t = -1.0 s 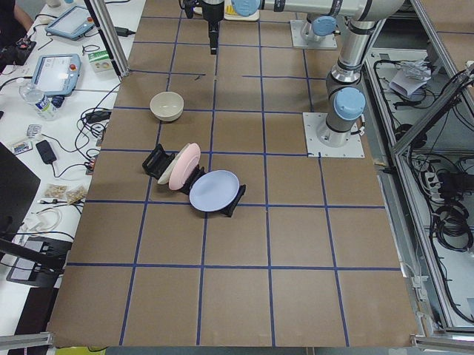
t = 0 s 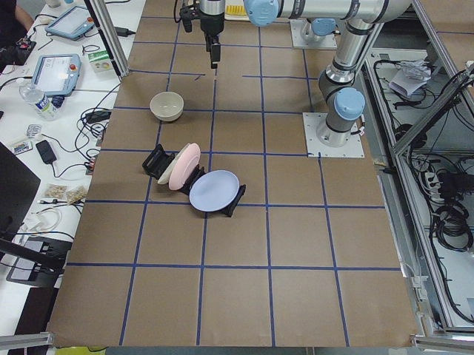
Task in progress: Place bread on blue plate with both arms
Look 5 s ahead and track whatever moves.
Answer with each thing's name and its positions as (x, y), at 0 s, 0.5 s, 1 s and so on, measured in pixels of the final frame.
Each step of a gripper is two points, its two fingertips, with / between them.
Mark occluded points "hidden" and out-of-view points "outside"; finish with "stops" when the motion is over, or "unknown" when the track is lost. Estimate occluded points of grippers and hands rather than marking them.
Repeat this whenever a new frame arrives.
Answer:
blue plate: (214, 191) (214, 191) (214, 191) (214, 191) (214, 191) (214, 192) (215, 192) (227, 175) (240, 147) (225, 114) (209, 81)
yellow ridged bread: (238, 10) (238, 10) (238, 10) (238, 10) (238, 10) hidden hidden hidden hidden hidden (210, 1)
right gripper: (214, 69)/(217, 62) (217, 94)/(221, 87) (222, 138)/(226, 131) (228, 183)/(232, 175) (231, 210)/(234, 202) (231, 209)/(234, 203) (230, 209)/(233, 204) (242, 188)/(245, 184) (254, 154)/(256, 151) (237, 123)/(239, 120) (220, 92)/(222, 89)

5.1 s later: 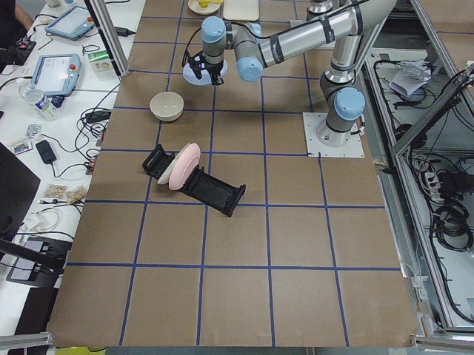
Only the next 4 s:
blue plate: (205, 72) (210, 73) (216, 74) stops
yellow ridged bread: (210, 1) (210, 8) (210, 15) (212, 32) (214, 51) (214, 67) (213, 72) stops
right gripper: (216, 84)/(217, 81) (218, 84)/(221, 81) (221, 84)/(224, 81) (222, 75)/(224, 71) (223, 63)/(223, 58) (227, 58)/(226, 53) (228, 58)/(227, 52) (225, 57)/(224, 51) (222, 57)/(222, 51)
left gripper: outside outside (210, 18)/(210, 14) (211, 33)/(211, 29) (214, 54)/(214, 49) (212, 70)/(213, 65) (210, 61)/(211, 55) outside outside

